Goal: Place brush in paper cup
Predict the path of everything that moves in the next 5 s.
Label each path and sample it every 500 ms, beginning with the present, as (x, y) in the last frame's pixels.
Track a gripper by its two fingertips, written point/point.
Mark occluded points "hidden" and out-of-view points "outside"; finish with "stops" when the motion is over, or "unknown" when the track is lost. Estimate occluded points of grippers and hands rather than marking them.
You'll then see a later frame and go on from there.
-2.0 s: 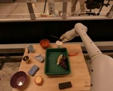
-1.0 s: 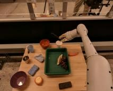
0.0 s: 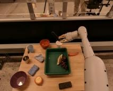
black brush: (56, 37) (56, 37) (57, 37) (57, 37) (57, 37) (57, 37) (57, 38) (56, 38) (56, 38) (57, 38) (56, 41)
robot's right gripper: (60, 39)/(59, 39) (59, 39)/(59, 39) (59, 39)/(59, 39) (59, 40)/(59, 39) (59, 40)/(59, 39) (59, 40)/(59, 39) (58, 41)/(58, 40) (58, 41)/(58, 40) (58, 42)/(58, 40) (59, 44)/(58, 37) (60, 46)/(58, 35)

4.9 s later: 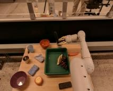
black brush: (57, 38) (53, 51) (50, 51) stops
white paper cup: (60, 44) (55, 42) (54, 44) stops

